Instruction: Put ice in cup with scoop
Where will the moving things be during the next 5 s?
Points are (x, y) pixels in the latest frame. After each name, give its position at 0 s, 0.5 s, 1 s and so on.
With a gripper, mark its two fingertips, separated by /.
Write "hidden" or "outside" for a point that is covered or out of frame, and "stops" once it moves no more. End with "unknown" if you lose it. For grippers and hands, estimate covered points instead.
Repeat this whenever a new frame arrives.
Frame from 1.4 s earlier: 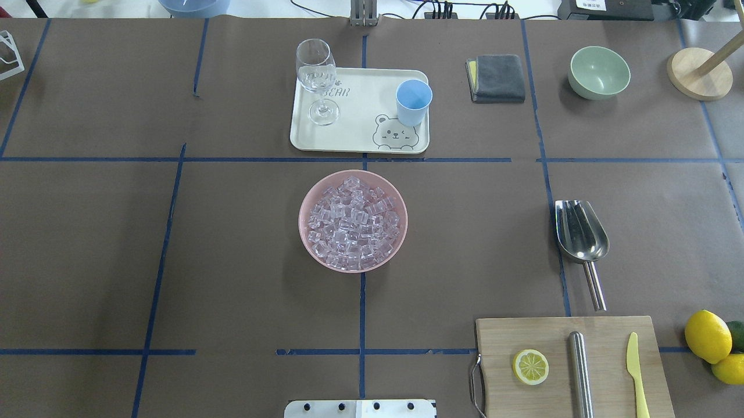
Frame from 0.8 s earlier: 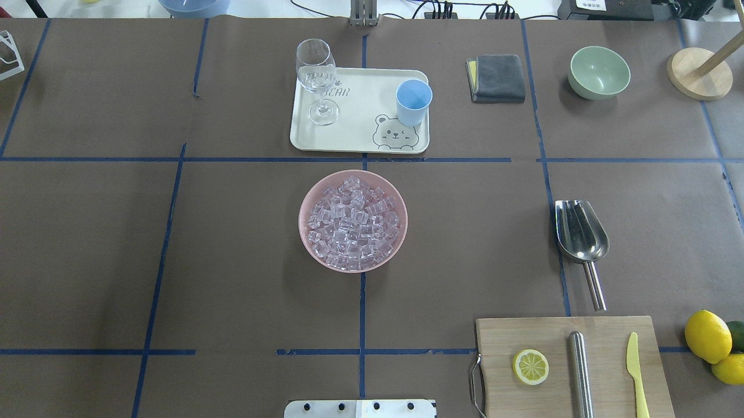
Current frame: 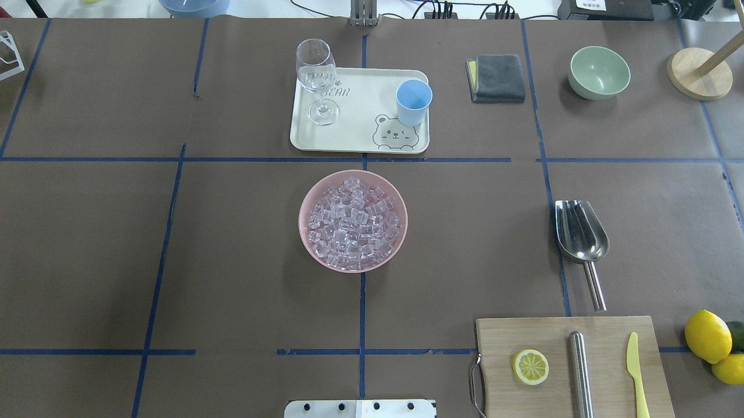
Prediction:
robot's left gripper: outside outside outside outside (95, 119)/(103, 163) (201, 164)/(200, 206) (272, 194)/(272, 236) (299, 209)/(299, 250) (305, 210)/(305, 251) stops
robot's right gripper: outside outside outside outside outside outside outside outside (716, 176)/outside (638, 209)/(686, 209) (589, 253)/(637, 254)

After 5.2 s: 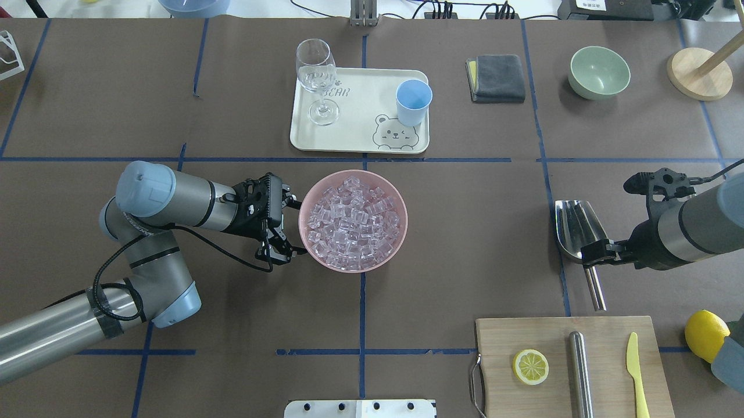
metal ice scoop: (584, 242) (584, 242) (584, 242) (584, 242) (583, 242) (581, 241) (578, 229) (552, 198) (508, 187) (462, 203) (414, 220)
robot's right gripper: (585, 263)/(632, 263) (577, 280)/(622, 279) (575, 294)/(608, 293) (582, 297)/(601, 296) (583, 299)/(603, 299) (586, 301)/(597, 301) (583, 290)/(594, 289) (578, 255)/(587, 251) (556, 236)/(564, 228) (525, 231)/(533, 221) (490, 250)/(497, 238)

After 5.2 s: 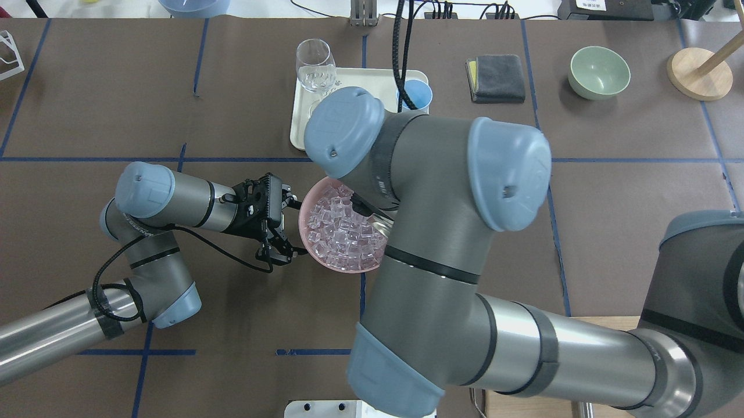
metal ice scoop: (393, 225) (393, 227) (393, 227) (392, 229) (388, 230) (382, 228) (377, 225) (375, 223) (379, 204) (383, 182) (403, 153)
robot's right gripper: (473, 253)/(479, 241) (466, 255)/(471, 242) (454, 252)/(459, 240) (455, 259)/(459, 246) (447, 257)/(452, 245) (439, 254)/(443, 243) (443, 251)/(447, 240) (449, 248)/(453, 237) (444, 243)/(449, 232) (448, 224)/(454, 214) (457, 192)/(467, 184)

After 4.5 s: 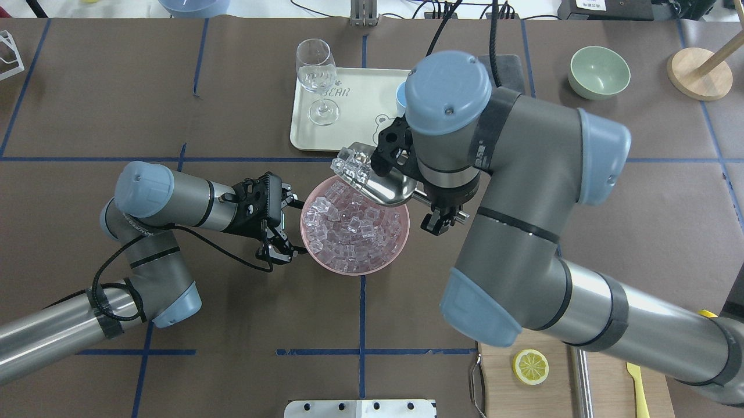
metal ice scoop: (384, 181) (404, 152) (425, 123) (446, 93) (454, 93) (453, 85) hidden hidden hidden hidden hidden
robot's right gripper: (448, 222)/(454, 212) (458, 191)/(468, 184) (477, 176)/(489, 171) (479, 155)/(490, 151) (493, 147)/(502, 141) (503, 137)/(512, 129) (509, 124)/(517, 114) (515, 120)/(522, 110) stops

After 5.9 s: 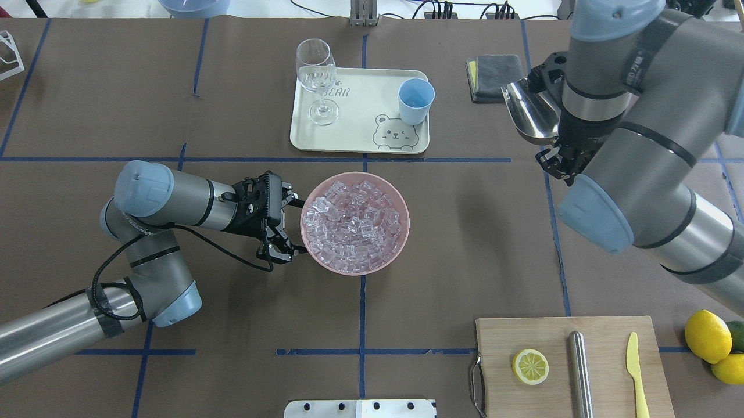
metal ice scoop: (536, 121) (573, 165) (605, 195) (597, 222) (585, 236) stops
robot's left gripper: (307, 207)/(307, 249) (307, 207)/(307, 249) (307, 207)/(307, 249) (307, 207)/(307, 249) (307, 207)/(307, 249) (307, 208)/(307, 249) (307, 208)/(307, 249) (307, 208)/(307, 249) (302, 202)/(303, 243) (290, 187)/(291, 228) (255, 154)/(258, 194)
robot's right gripper: (567, 183)/(579, 179) (589, 229)/(602, 227) (615, 259)/(627, 258) (600, 285)/(612, 285) (590, 298)/(601, 297) (587, 301)/(598, 300) (588, 300)/(599, 300) (561, 286)/(600, 285) (577, 218)/(624, 217) (657, 172)/(704, 161) outside

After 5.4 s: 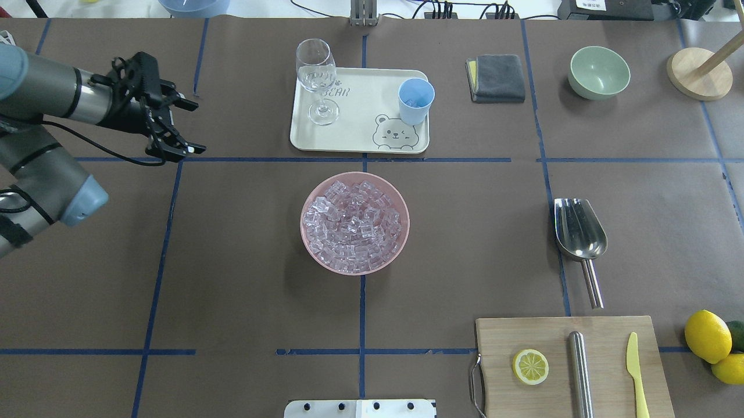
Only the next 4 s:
robot's left gripper: (199, 112)/(206, 151) (88, 64)/(109, 97) outside outside outside outside stops

